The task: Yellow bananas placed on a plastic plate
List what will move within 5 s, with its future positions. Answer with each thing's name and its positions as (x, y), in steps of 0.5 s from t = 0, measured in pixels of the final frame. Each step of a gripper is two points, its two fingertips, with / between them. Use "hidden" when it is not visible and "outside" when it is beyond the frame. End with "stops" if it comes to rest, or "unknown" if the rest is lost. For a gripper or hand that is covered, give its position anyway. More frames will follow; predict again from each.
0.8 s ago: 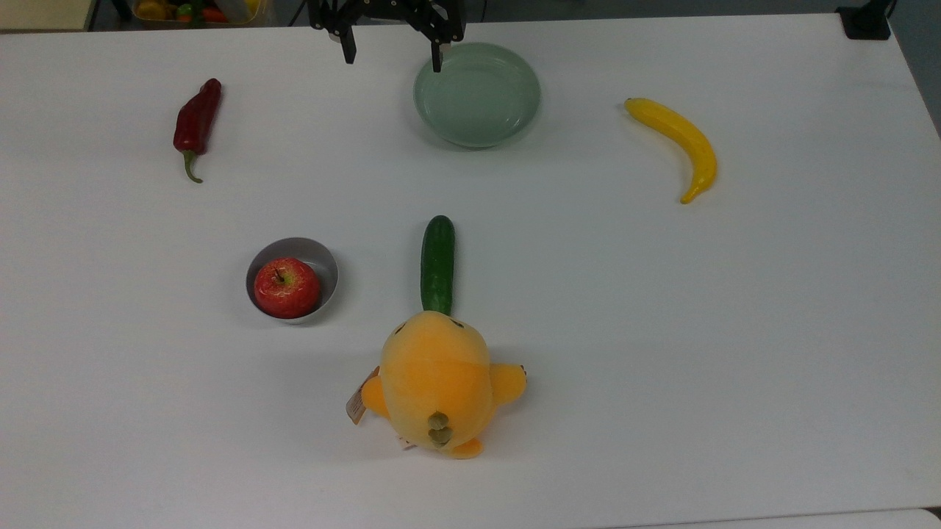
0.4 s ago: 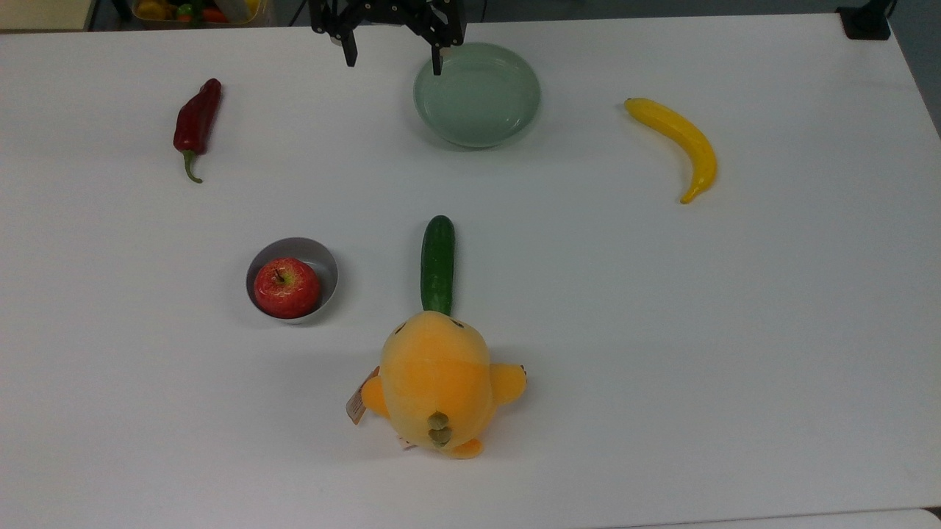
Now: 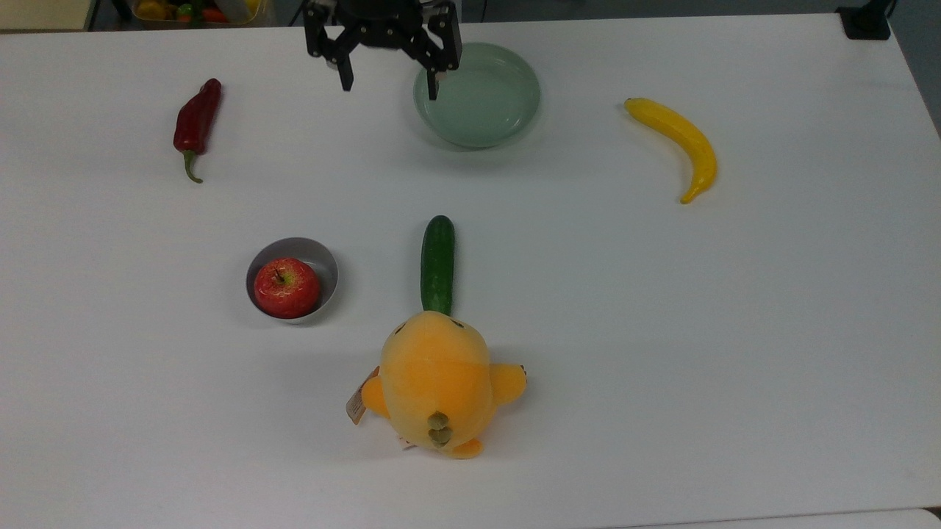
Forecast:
yellow banana: (684, 140) (684, 140) (684, 140) (684, 140) (684, 140) (684, 140) (684, 140) (684, 140) (688, 137) (690, 138) (640, 96)
gripper: (350, 87)/(428, 95) (294, 153)/(369, 167) (264, 197)/(336, 215) (263, 205)/(334, 223) (346, 212)/(418, 226) (534, 198)/(605, 194) (667, 154)/(727, 140) (692, 141)/(743, 125) (693, 149)/(723, 139) (696, 152)/(712, 147) (672, 126)/(689, 122)

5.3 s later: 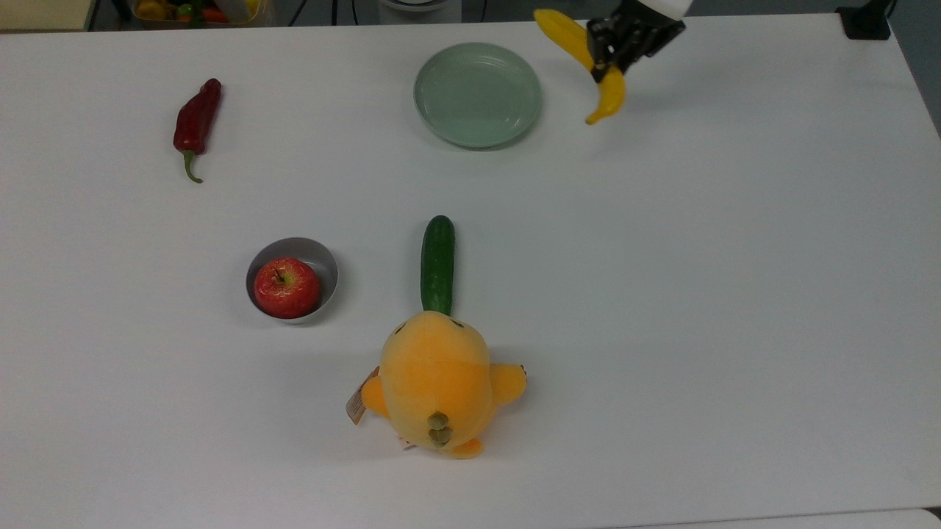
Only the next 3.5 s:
yellow banana: (593, 56) (522, 58) (478, 87) stops
gripper: (597, 77)/(615, 75) (503, 73)/(520, 71) (471, 77)/(507, 70) (465, 77)/(520, 69) (369, 58)/(445, 73) (345, 65)/(420, 82) (350, 69)/(425, 81) (357, 64)/(432, 74)

